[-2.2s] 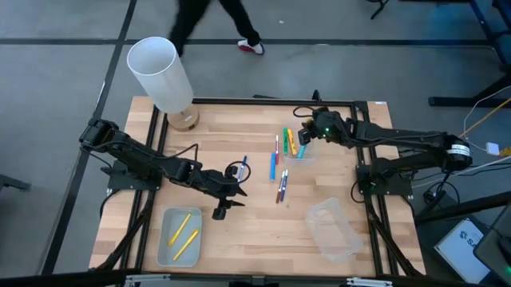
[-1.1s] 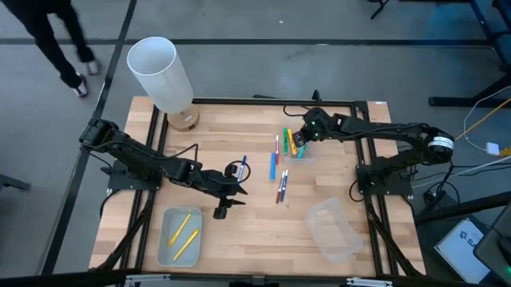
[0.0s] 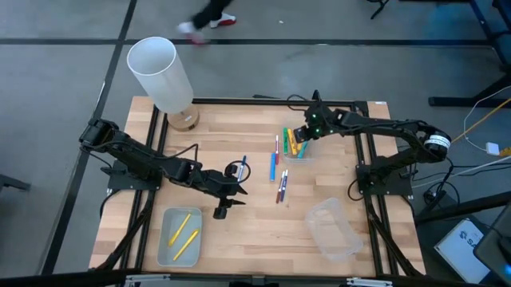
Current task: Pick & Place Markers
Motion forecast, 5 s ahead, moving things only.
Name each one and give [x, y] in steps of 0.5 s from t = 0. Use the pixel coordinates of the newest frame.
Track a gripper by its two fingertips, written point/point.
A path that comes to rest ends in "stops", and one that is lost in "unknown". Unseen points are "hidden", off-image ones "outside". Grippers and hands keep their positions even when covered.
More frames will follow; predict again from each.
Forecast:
robot's right gripper: [298, 134]/[300, 134] [300, 133]/[302, 132] [299, 136]/[301, 135] [299, 135]/[301, 135] [297, 135]/[304, 134] [296, 135]/[303, 133] [280, 143]/[284, 137] [291, 161]/[291, 151] [315, 175]/[310, 164] [324, 183]/[318, 172] [325, 186]/[320, 175]

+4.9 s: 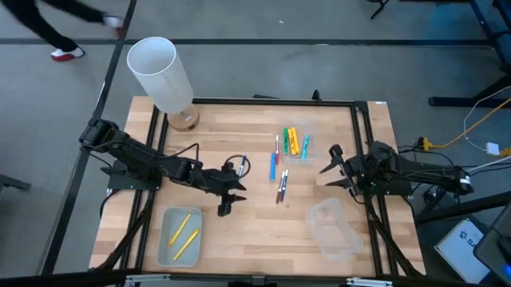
white marker with blue cap: [241, 171] [241, 171] [241, 171] [241, 171] [241, 171] [241, 171] [241, 171] [241, 170] [240, 170] [246, 169] [265, 168]
robot's left gripper: [247, 190]/[246, 199] [245, 169]/[247, 175] [246, 164]/[249, 169] [248, 163]/[251, 167] [240, 162]/[244, 166] [236, 164]/[240, 168] [240, 169]/[245, 172] [240, 167]/[244, 171] [241, 169]/[241, 170] [250, 170]/[251, 171] [273, 170]/[273, 171]
robot's right gripper: [324, 185]/[319, 173] [319, 173]/[317, 162] [316, 162]/[317, 151] stops

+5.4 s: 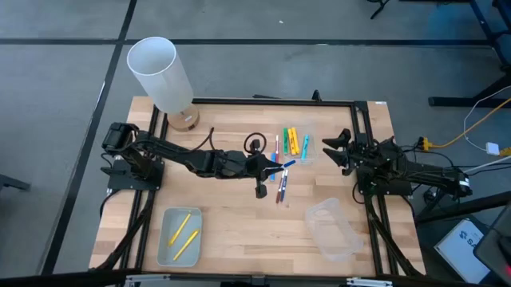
white marker with blue cap: [279, 167] [283, 159] [283, 158] [283, 158] [283, 157] [283, 157] [290, 163] [298, 168] [306, 174] [321, 190] [332, 206]
robot's left gripper: [283, 166]/[283, 168] [288, 157]/[288, 159] [288, 155]/[288, 157] [287, 152]/[287, 154] [287, 153]/[288, 155] [287, 155]/[288, 158] [283, 156]/[285, 166] [260, 164]/[261, 175] [253, 176]/[254, 186] stops
robot's right gripper: [322, 150]/[321, 141] [321, 153]/[319, 143] [302, 162]/[300, 150] [282, 167]/[281, 155] [277, 168]/[276, 160] [277, 164]/[276, 162] [281, 163]/[281, 161] [289, 173]/[289, 171] [306, 187]/[306, 186] [328, 205]/[329, 204] [343, 226]/[344, 225]

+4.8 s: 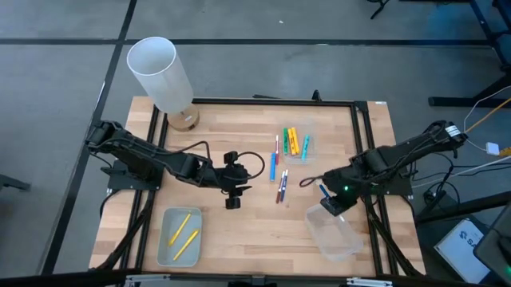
white marker with blue cap: [330, 199] [337, 215] [343, 230] [342, 234] [340, 232] [339, 229] [340, 226] stops
robot's left gripper: [251, 176]/[251, 186] [251, 176]/[252, 186] [251, 176]/[252, 186] [252, 176]/[253, 186] [252, 176]/[253, 186] [252, 176]/[253, 186] [252, 176]/[253, 186] [256, 178]/[257, 187] [260, 171]/[263, 179] [261, 161]/[265, 168] [261, 155]/[265, 162]
robot's right gripper: [335, 216]/[337, 215] [350, 234]/[351, 233] [347, 241]/[349, 240] [345, 243]/[347, 242] [342, 243]/[344, 241] [337, 239]/[340, 236] [334, 236]/[336, 233] [315, 203]/[316, 199] [310, 164]/[312, 160] [312, 164]/[314, 159] [312, 178]/[311, 173]

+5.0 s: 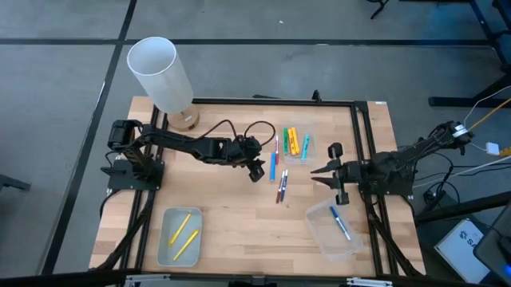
light blue marker: [272, 167] [272, 167] hidden [272, 167] [272, 167] hidden hidden hidden hidden hidden [254, 150]
robot's left gripper: [261, 155]/[265, 162] [270, 153]/[274, 160] [268, 157]/[273, 163] [268, 155]/[274, 160] [268, 159]/[274, 164] [270, 165]/[276, 170] [264, 163]/[269, 169] [258, 161]/[262, 167] [258, 160]/[259, 162] [256, 157]/[257, 159] [253, 150]/[254, 152]
robot's right gripper: [312, 178]/[311, 173] [317, 169]/[317, 164] [316, 169]/[316, 165] [316, 169]/[316, 165] [316, 169]/[316, 165] [316, 169]/[316, 165] [316, 169]/[315, 165] [316, 169]/[315, 165] [316, 169]/[315, 165] [315, 165]/[315, 160] [317, 159]/[317, 155]

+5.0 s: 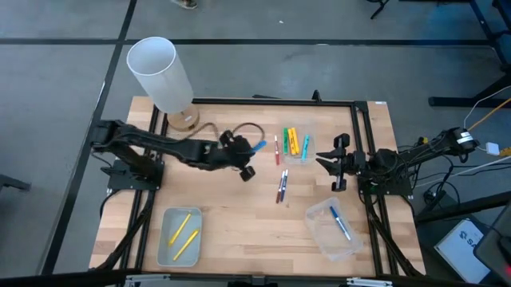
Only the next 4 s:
light blue marker: [254, 150] [253, 158] [252, 164] [251, 168] [252, 167] [254, 167] stops
robot's left gripper: [253, 150]/[254, 152] [254, 157]/[254, 159] [254, 164]/[254, 167] [252, 168]/[252, 170] [252, 165]/[252, 168] [256, 167]/[256, 170] stops
robot's right gripper: [317, 159]/[317, 155] [306, 165]/[306, 161] [275, 173]/[275, 164] [259, 170]/[260, 157] [260, 172]/[259, 160] [260, 169]/[260, 157] [260, 169]/[260, 159] [260, 166]/[260, 163] [259, 168]/[259, 165]

